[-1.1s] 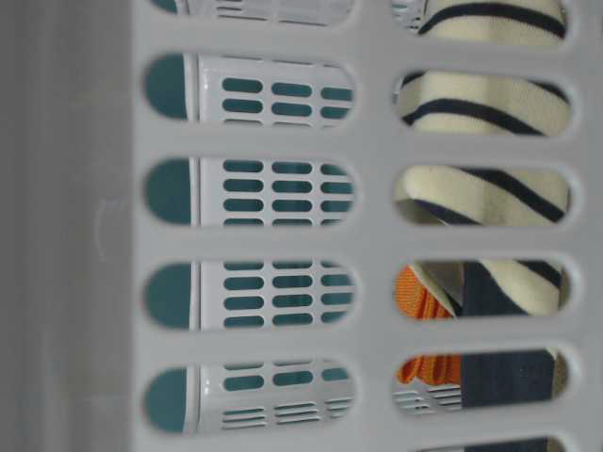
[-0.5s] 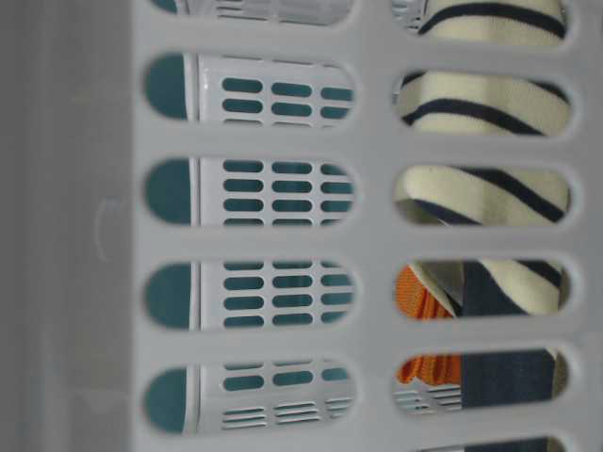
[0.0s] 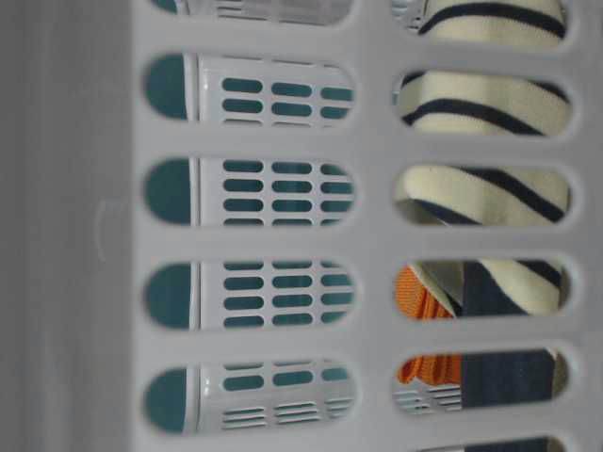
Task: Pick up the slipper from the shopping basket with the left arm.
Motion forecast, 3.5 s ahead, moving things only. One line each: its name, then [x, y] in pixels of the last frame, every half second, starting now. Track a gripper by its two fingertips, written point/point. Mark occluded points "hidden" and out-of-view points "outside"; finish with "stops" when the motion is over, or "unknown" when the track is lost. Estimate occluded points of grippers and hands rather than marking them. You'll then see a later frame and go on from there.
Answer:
cream and navy striped slipper: [490, 224] [492, 225] [495, 227] [502, 227] [417, 206] hidden hidden hidden
black and white gripper: outside outside [469, 134]/[441, 165] [515, 161]/[496, 181] [396, 135]/[382, 145] outside outside outside

